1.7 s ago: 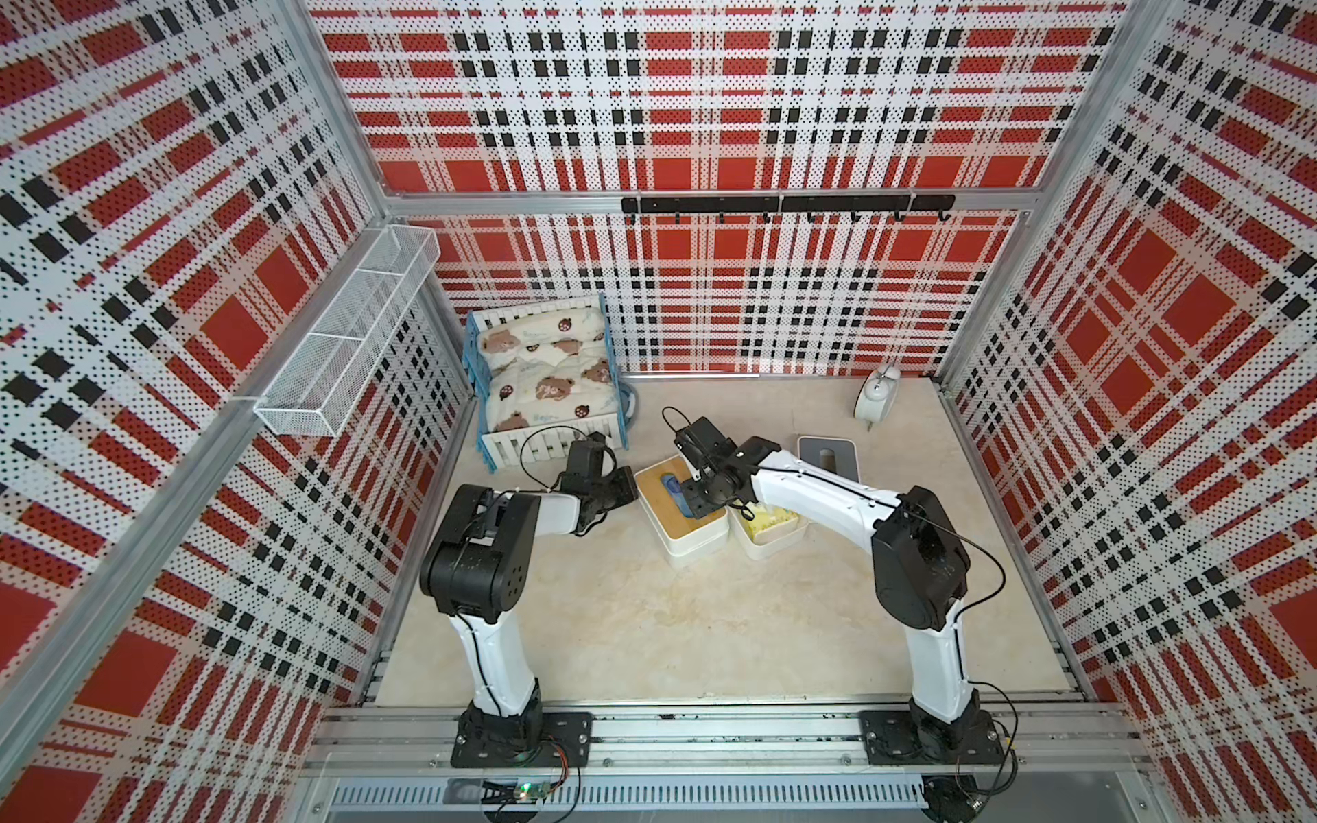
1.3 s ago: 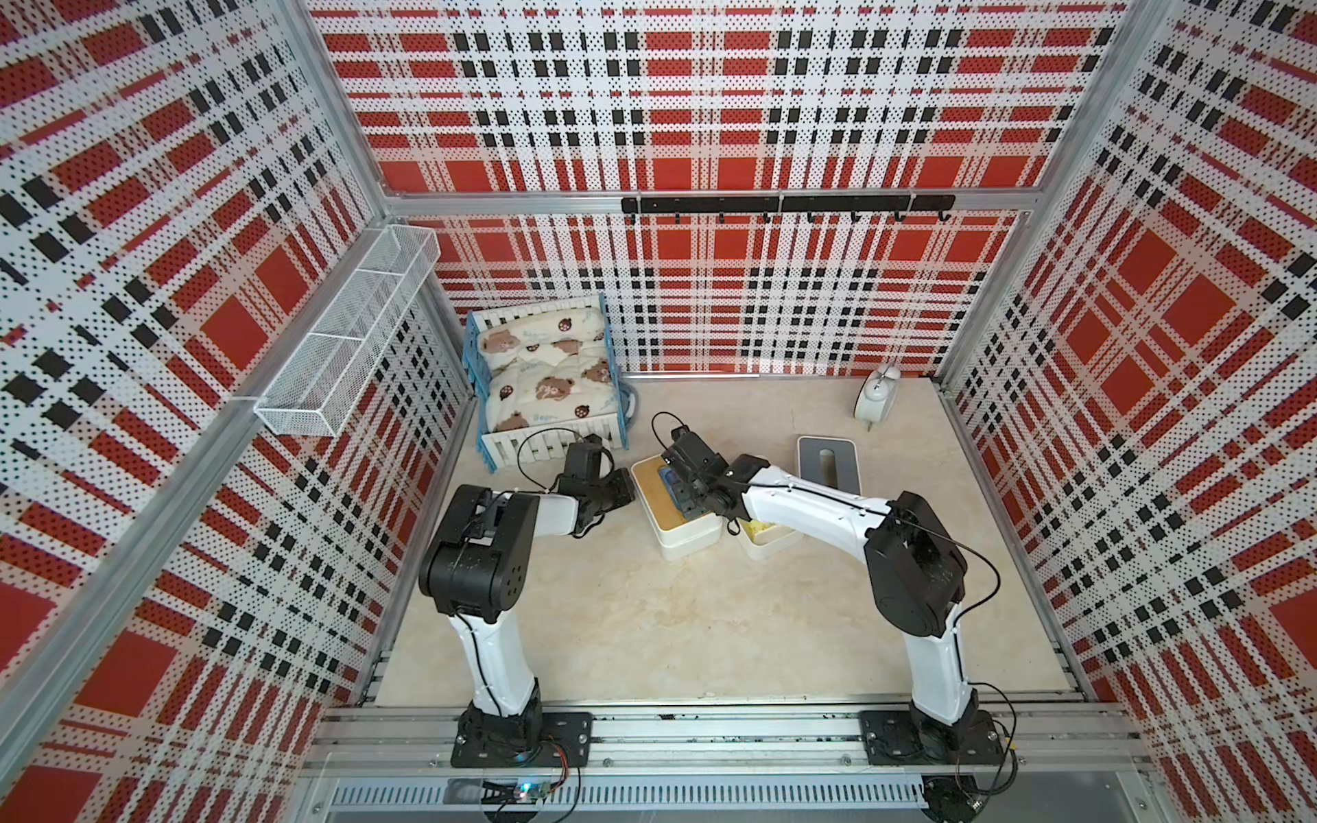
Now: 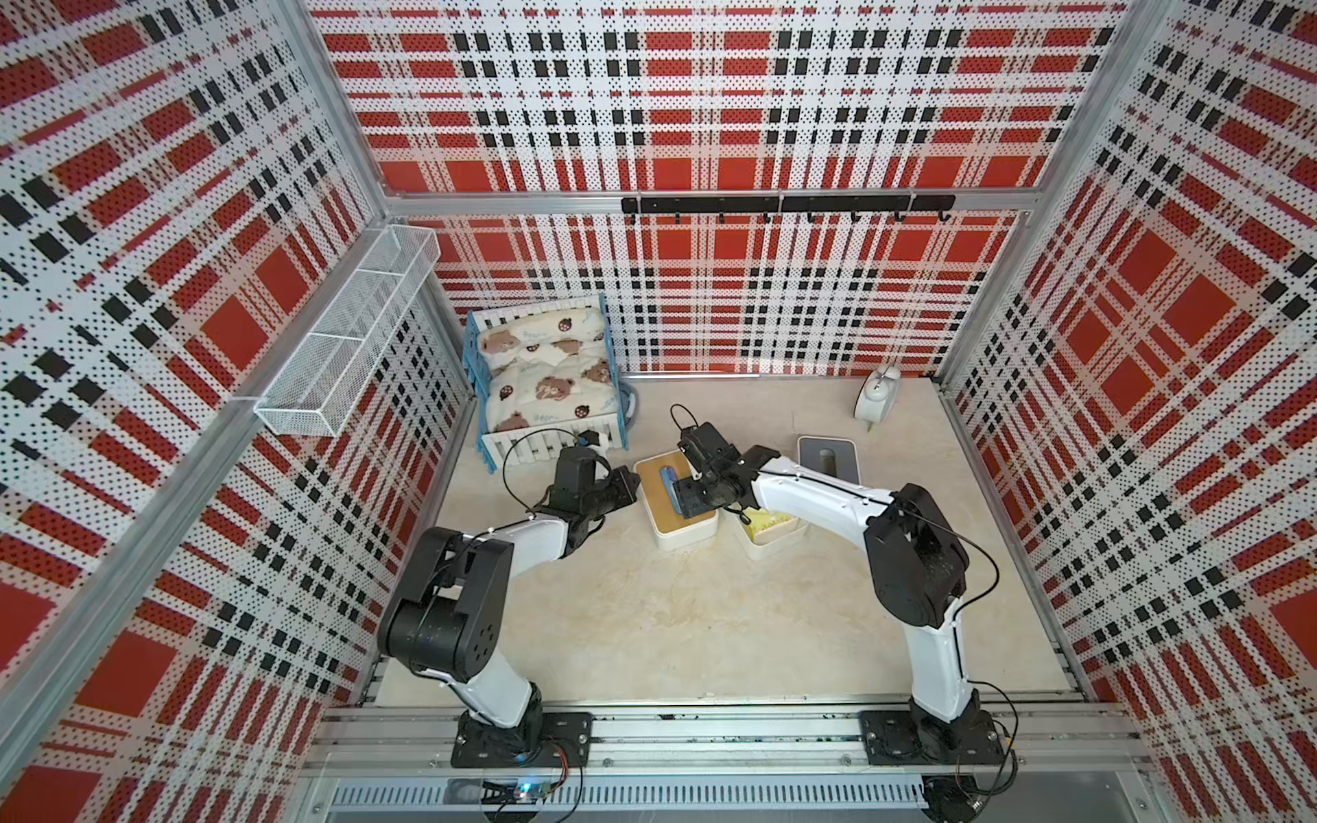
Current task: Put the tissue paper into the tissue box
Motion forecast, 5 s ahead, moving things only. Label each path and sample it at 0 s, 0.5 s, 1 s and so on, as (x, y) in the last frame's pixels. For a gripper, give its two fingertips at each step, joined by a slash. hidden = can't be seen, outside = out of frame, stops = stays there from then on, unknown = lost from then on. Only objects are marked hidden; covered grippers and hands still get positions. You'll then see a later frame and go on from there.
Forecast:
white tissue box with wooden lid: (675, 498) (675, 496) (665, 502) (660, 512) (658, 512) (656, 512) (656, 512) (659, 516) (665, 521) (672, 525) (678, 529)
robot's left gripper: (637, 480)/(640, 479) (656, 486)/(658, 485) (645, 489)/(647, 489) (640, 507)/(642, 506) (621, 457)/(640, 455) (597, 474)/(642, 473) (591, 476)/(637, 474) (592, 477)/(633, 476) (615, 490)/(651, 492) (670, 472)/(700, 486) (669, 496)/(691, 510)
robot's right gripper: (681, 499)/(712, 489) (703, 505)/(720, 502) (684, 532)/(693, 529) (684, 532)/(709, 522) (664, 526)/(698, 513) (669, 519)/(692, 509) (663, 518)/(699, 502) (667, 521)/(688, 511) (686, 527)/(712, 510) (755, 467)/(786, 455) (781, 482)/(808, 473)

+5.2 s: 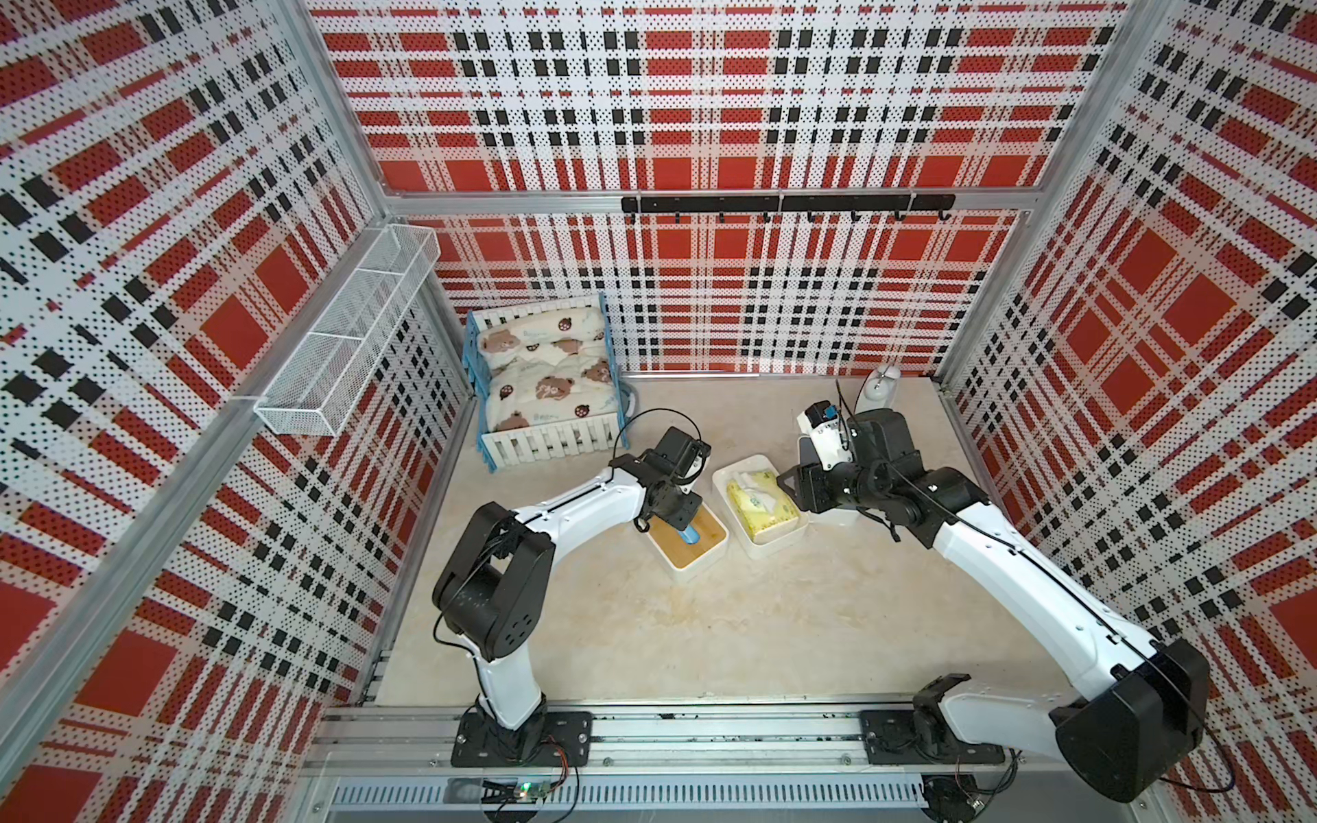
robot's left gripper: (671, 501)/(691, 514) (672, 506)/(690, 518) (667, 513)/(685, 526) (672, 517)/(687, 528) (679, 522)/(686, 527) (678, 518)/(680, 519) (669, 486)/(687, 498) (664, 506)/(686, 520) (663, 520)/(685, 535) (670, 525)/(688, 537) (687, 529)/(689, 530)
robot's right gripper: (778, 481)/(803, 473) (777, 485)/(800, 476) (777, 486)/(798, 477) (776, 487)/(797, 479) (776, 487)/(796, 479) (776, 487)/(796, 479) (776, 487)/(796, 479) (769, 493)/(789, 486) stops

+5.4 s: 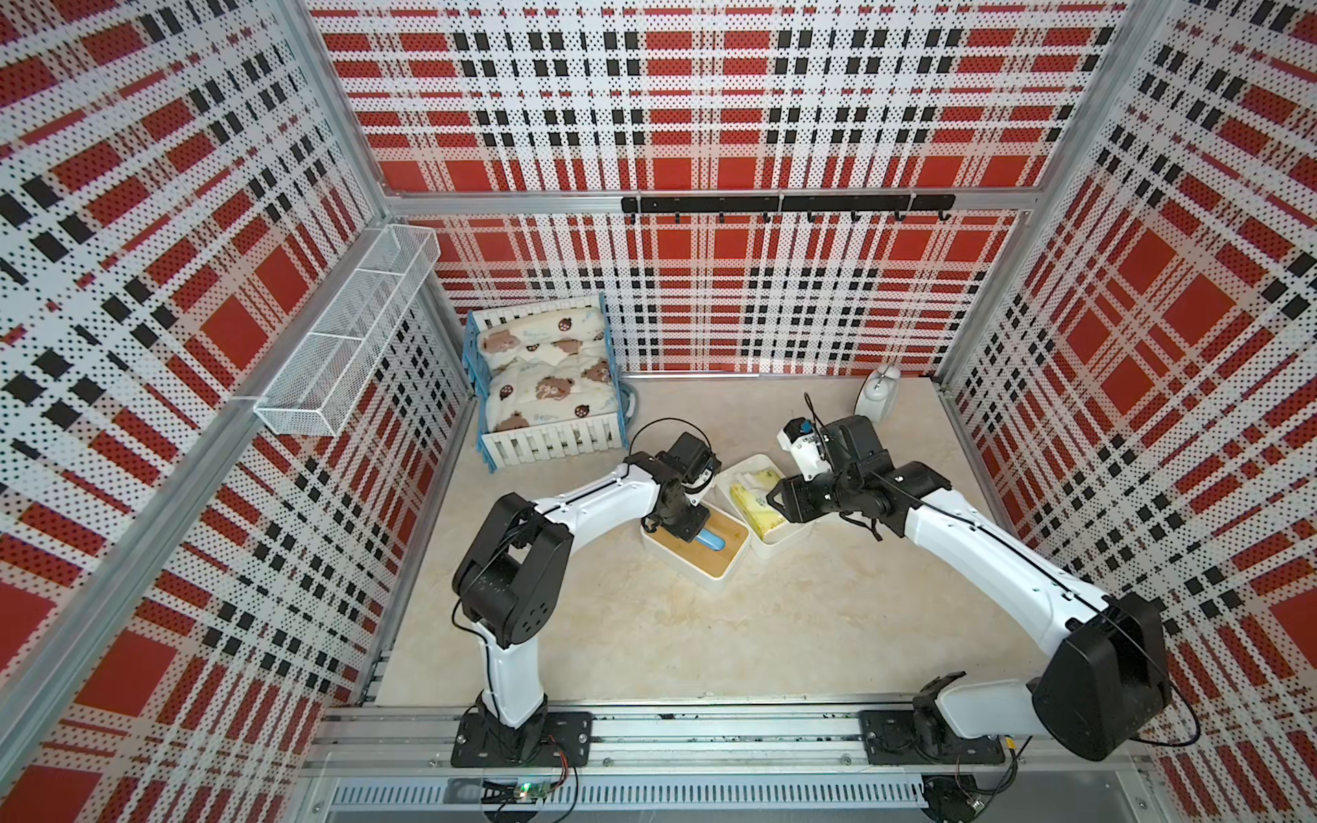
robot's left gripper: (688, 527)/(690, 528) (692, 500)/(694, 501) (623, 531)/(651, 529) (641, 541)/(674, 533) (653, 520)/(685, 510) (678, 475)/(708, 468) (616, 479)/(646, 469) (556, 492)/(585, 478) stops
robot's right gripper: (767, 500)/(787, 493) (767, 501)/(786, 494) (718, 512)/(739, 501) (710, 518)/(733, 506) (715, 538)/(735, 528) (698, 576)/(718, 566) (684, 506)/(701, 491) (678, 523)/(691, 508) (684, 540)/(695, 525) stops

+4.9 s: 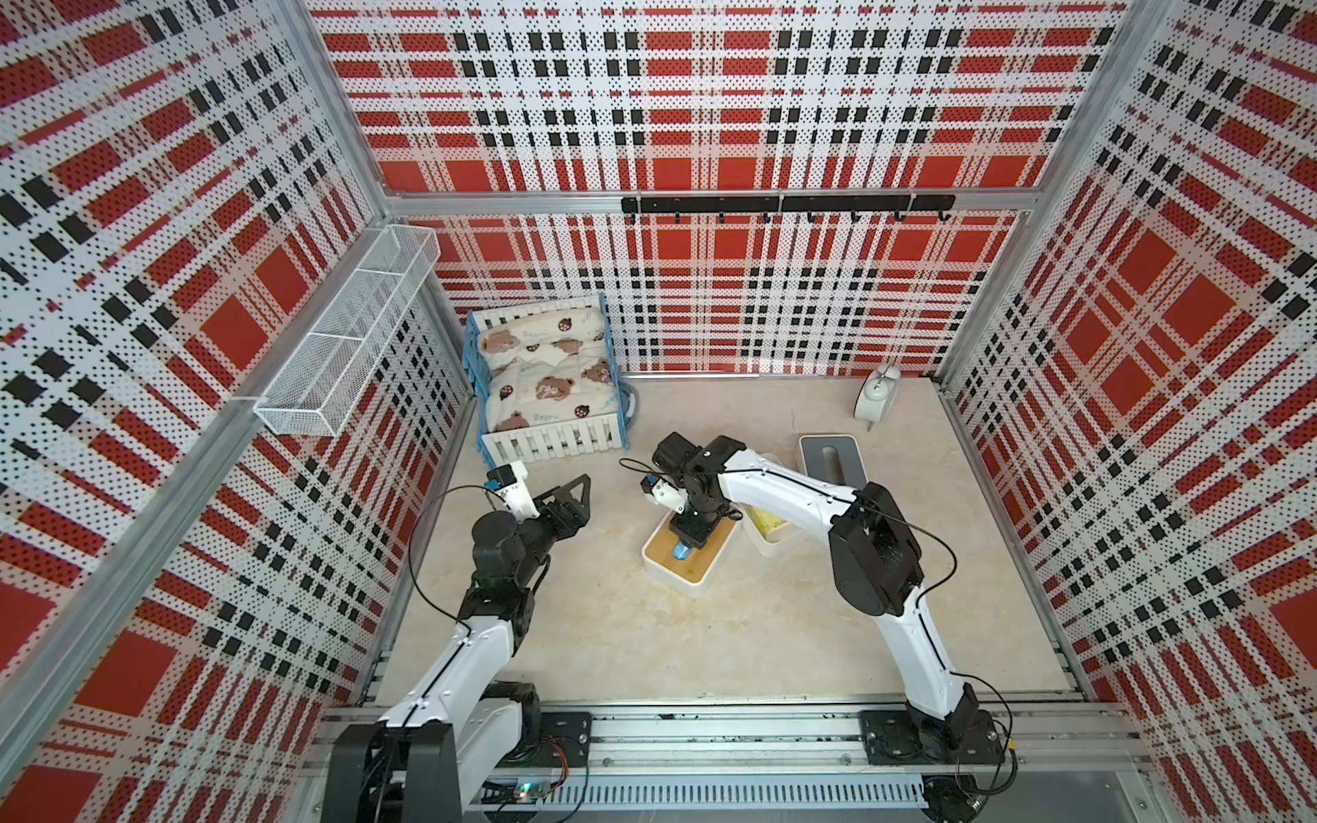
robot's left gripper: (559, 489)/(587, 478) (559, 488)/(585, 478) (557, 486)/(582, 476) (557, 486)/(581, 476) (560, 487)/(584, 477) (603, 519)/(626, 511) (635, 543)/(657, 537) (622, 532)/(642, 527) (590, 524)/(610, 517) stops
robot's right gripper: (688, 544)/(701, 525) (692, 541)/(695, 536) (691, 539)/(692, 538) (694, 530)/(694, 529) (700, 538)/(707, 530) (690, 545)/(699, 534) (696, 555)/(709, 538) (697, 559)/(704, 549) (695, 555)/(695, 554) (696, 551)/(697, 550) (705, 537)/(708, 534)

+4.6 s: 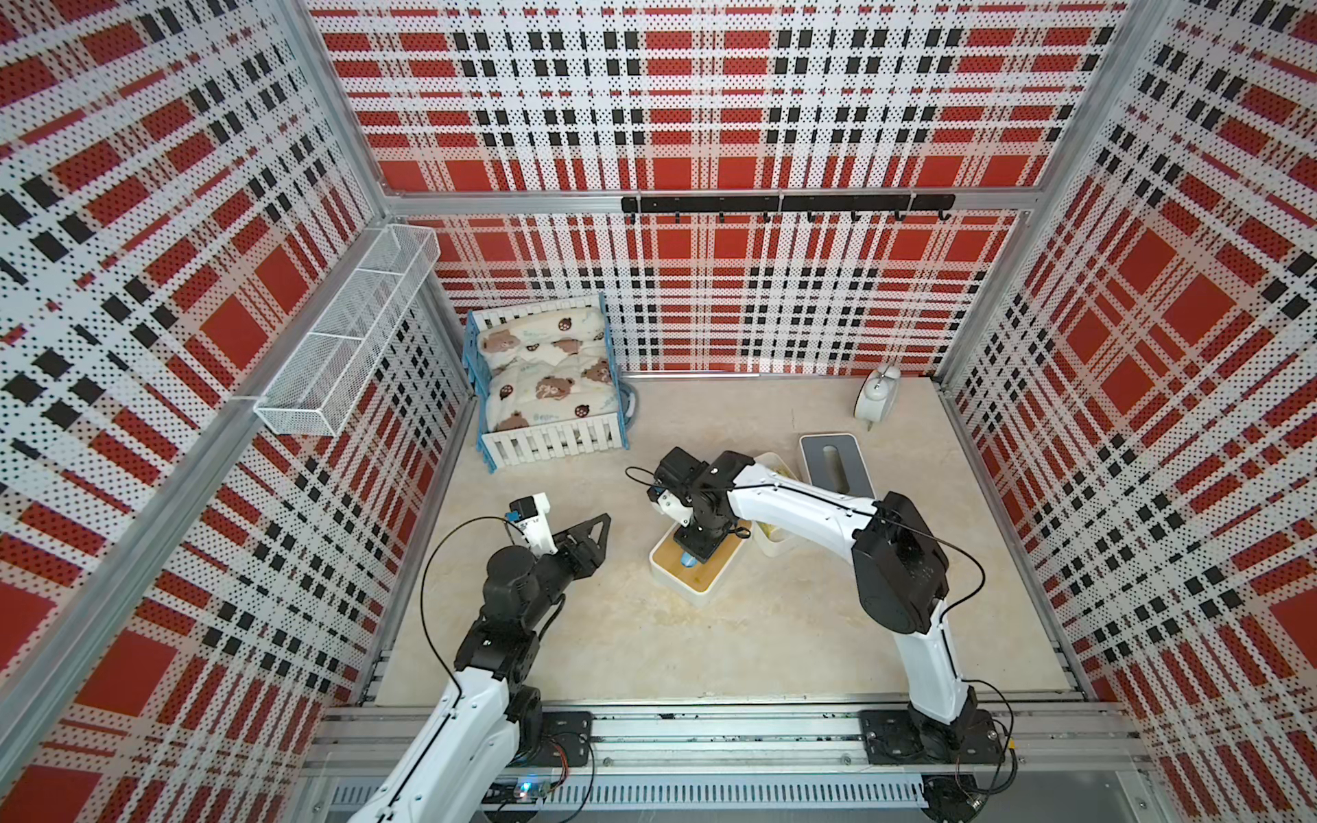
white tissue box with wooden lid: (700, 549) (700, 551) (701, 553) (702, 553) (703, 555) (709, 548) (719, 536) (725, 529) stops
white tray with yellow tissue pack: (774, 502) (774, 502) (774, 502) (774, 502) (776, 498) (784, 492) (794, 485) stops
robot's left gripper: (588, 524)/(607, 517) (588, 522)/(606, 516) (596, 524)/(614, 518) (609, 527)/(626, 523) (583, 518)/(598, 513) (582, 520)/(596, 515) (580, 517)/(593, 513) (580, 518)/(593, 514) (580, 517)/(593, 513) (624, 522)/(636, 519) (628, 515)/(640, 512)
robot's right gripper: (699, 547)/(699, 546) (704, 542)/(710, 534) (695, 563)/(711, 541) (695, 565)/(710, 545) (696, 565)/(702, 557) (698, 560)/(699, 559) (716, 530)/(717, 529) (735, 509)/(735, 508) (722, 521)/(735, 509) (718, 534)/(735, 516) (718, 540)/(739, 519)

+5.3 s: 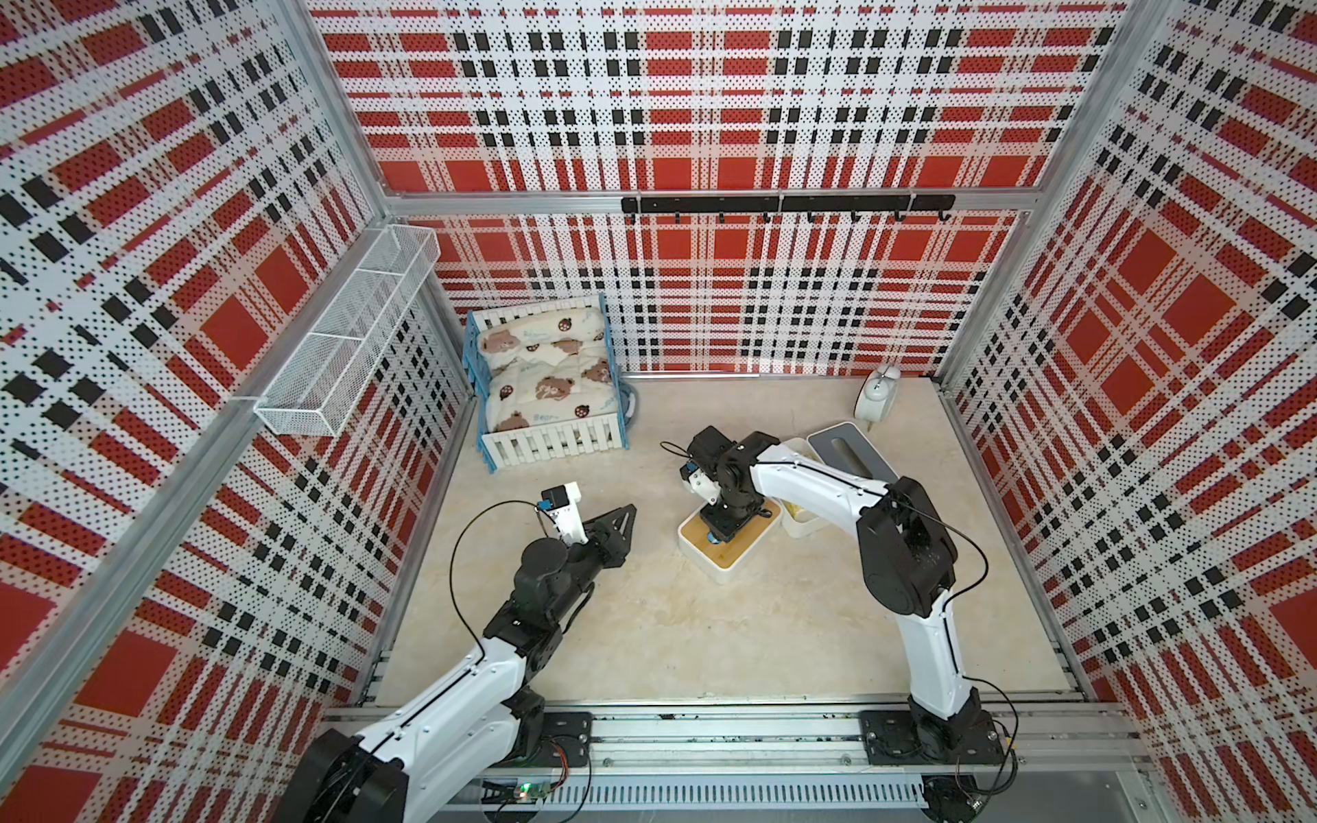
robot's left gripper: (622, 511)/(634, 508) (647, 498)/(658, 496) (616, 497)/(628, 495) (611, 502)/(625, 500) (597, 500)/(611, 498) (612, 506)/(625, 503) (636, 510)/(651, 508) (668, 480)/(684, 479) (742, 443)/(759, 445) (753, 461)/(770, 463) (726, 474)/(742, 475)
robot's right gripper: (717, 541)/(732, 526) (712, 541)/(736, 520) (711, 541)/(735, 520) (718, 522)/(724, 517) (721, 513)/(722, 513) (733, 537)/(734, 536) (739, 525)/(740, 525) (778, 542)/(801, 535) (835, 495)/(865, 499) (855, 453)/(890, 457) (851, 456)/(888, 458)

